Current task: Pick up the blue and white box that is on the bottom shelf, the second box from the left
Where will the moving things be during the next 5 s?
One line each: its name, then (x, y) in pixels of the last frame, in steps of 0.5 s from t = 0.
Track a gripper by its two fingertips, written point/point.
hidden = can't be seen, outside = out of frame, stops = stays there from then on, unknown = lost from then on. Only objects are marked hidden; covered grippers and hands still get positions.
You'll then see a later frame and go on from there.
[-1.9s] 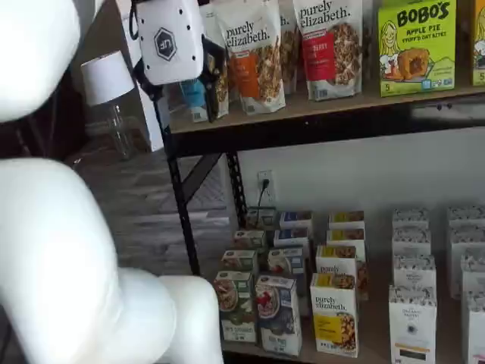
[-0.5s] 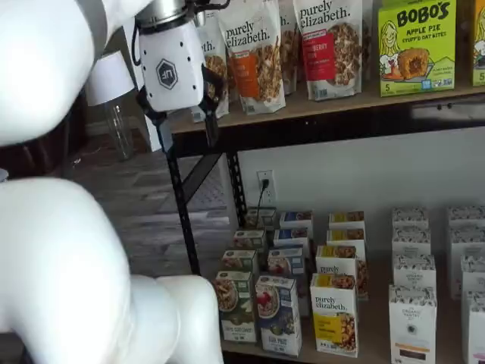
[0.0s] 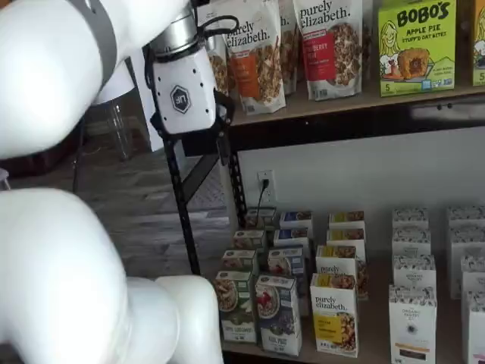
gripper: (183, 163)/(224, 158) (190, 180)/(229, 175) (193, 193)/(232, 190) (202, 205)/(240, 204) (208, 218)/(246, 217) (209, 229)/(245, 230) (209, 239)/(244, 240) (210, 251)/(244, 254) (209, 260)/(243, 263) (211, 267)/(243, 270) (212, 274)/(245, 277)

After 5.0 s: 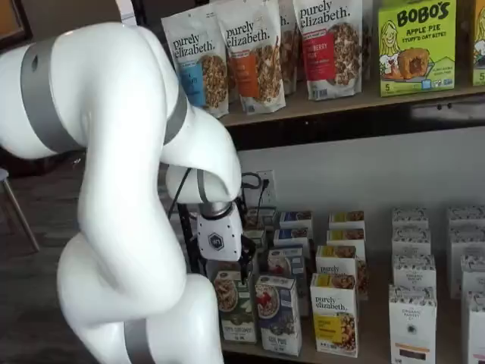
gripper: (212, 274)/(245, 277) (216, 276)/(248, 279) (219, 278)/(251, 281) (220, 279)/(251, 281) (221, 281)/(252, 284) (221, 283)/(252, 286) (222, 285)/(253, 287) (224, 287)/(255, 290) (226, 289)/(257, 292) (231, 291)/(261, 293) (239, 289)/(268, 289)

